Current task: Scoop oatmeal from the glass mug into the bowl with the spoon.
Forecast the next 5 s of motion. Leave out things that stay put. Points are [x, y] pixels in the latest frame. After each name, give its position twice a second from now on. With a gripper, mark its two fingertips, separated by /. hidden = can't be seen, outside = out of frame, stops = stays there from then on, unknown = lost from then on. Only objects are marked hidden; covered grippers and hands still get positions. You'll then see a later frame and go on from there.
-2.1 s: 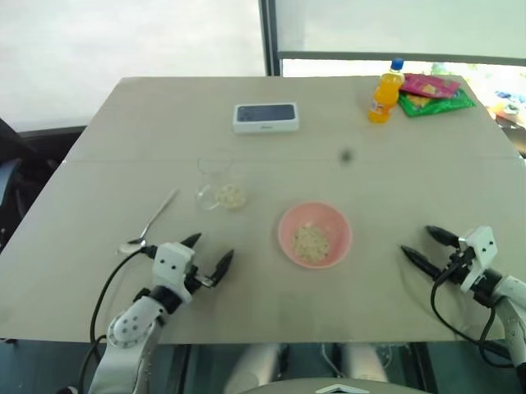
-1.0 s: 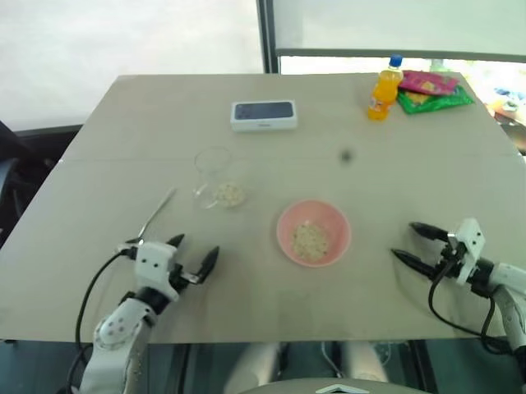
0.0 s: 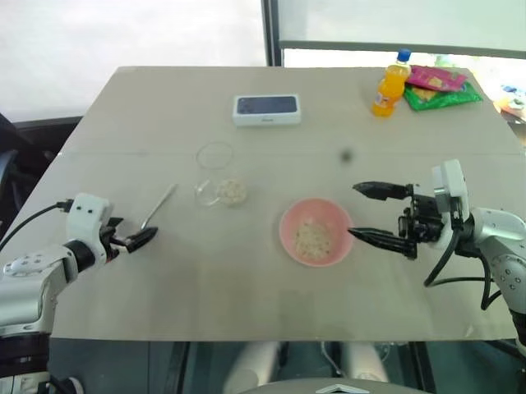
metal spoon: [149, 218] [146, 221] [189, 182] [251, 132] [288, 100] [289, 97] [297, 95] [325, 91] [360, 89] [362, 92] [364, 95]
glass mug: [220, 176] [219, 177] [217, 176] [210, 176] [205, 177] [200, 179] [200, 179] [200, 179] [201, 179] [203, 177] [206, 175]
left gripper: [124, 218]/[158, 227] [143, 223]/[147, 226] [187, 185]/[190, 188] [247, 137]/[250, 141] [282, 107]/[285, 111] [280, 105]/[283, 109] [271, 106]/[276, 111] [219, 107]/[240, 116] [164, 163]/[196, 171] [166, 181]/[194, 186] [167, 198]/[193, 201]
right gripper: [347, 230]/[353, 186] [346, 231]/[355, 188] [322, 171]/[330, 144] [289, 86]/[294, 82] [285, 33]/[288, 42] [319, 33]/[321, 42] [314, 48]/[316, 53] [347, 48]/[348, 54] [384, 52]/[384, 58] [386, 55]/[386, 61] [388, 58]/[388, 64]

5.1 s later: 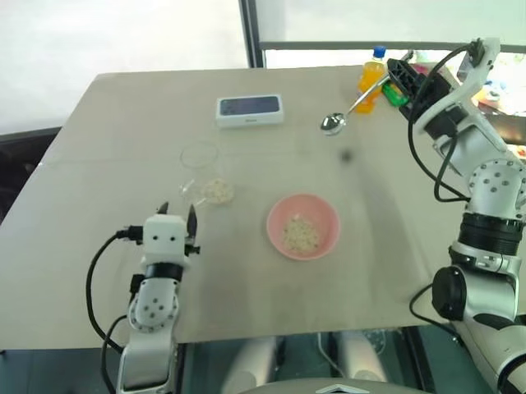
metal spoon: [364, 96] [362, 98] [360, 100] [356, 101] [322, 93] [295, 104] [290, 131] [294, 138] [303, 133] [309, 128] [311, 126]
glass mug: [206, 175] [205, 176] [204, 176] [206, 180] [232, 161] [262, 147] [275, 144] [276, 147] [272, 153] [266, 158] [262, 159]
left gripper: [168, 202]/[192, 204] [169, 192]/[189, 194] [168, 182]/[182, 184] [173, 168]/[178, 169] [207, 145]/[212, 147] [242, 127]/[247, 130] [257, 121]/[261, 125] [260, 123]/[264, 126] [259, 126]/[263, 129] [253, 130]/[258, 133] [248, 132]/[252, 135]
right gripper: [388, 59]/[388, 65] [385, 62]/[385, 68] [383, 64]/[383, 70] [379, 64]/[379, 70] [339, 50]/[340, 55] [303, 63]/[305, 64] [292, 98]/[295, 95] [301, 109]/[304, 107] [321, 104]/[324, 104] [335, 104]/[337, 106] [340, 108]/[342, 112]

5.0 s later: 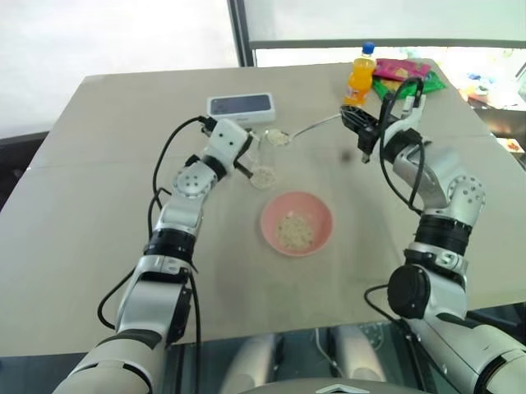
metal spoon: [311, 126] [312, 127] [318, 152] [315, 167] [310, 178] [309, 184] [306, 145] [299, 114] [274, 154] [270, 158] [270, 157]
left gripper: [248, 132]/[252, 135] [248, 132]/[252, 135] [245, 133]/[250, 136] [246, 133]/[250, 137] [246, 134]/[251, 137] [247, 134]/[251, 137] [246, 134]/[250, 137] [244, 135]/[249, 139] [242, 136]/[247, 140] [235, 134]/[247, 148] [231, 147]/[247, 157]
right gripper: [340, 108]/[342, 112] [342, 105]/[343, 108] [344, 124]/[346, 126] [332, 138]/[334, 138] [316, 149]/[319, 145] [313, 158]/[316, 153] [318, 116]/[321, 114] [322, 66]/[325, 71] [299, 75]/[303, 83] [306, 79]/[311, 87] [323, 100]/[331, 106]

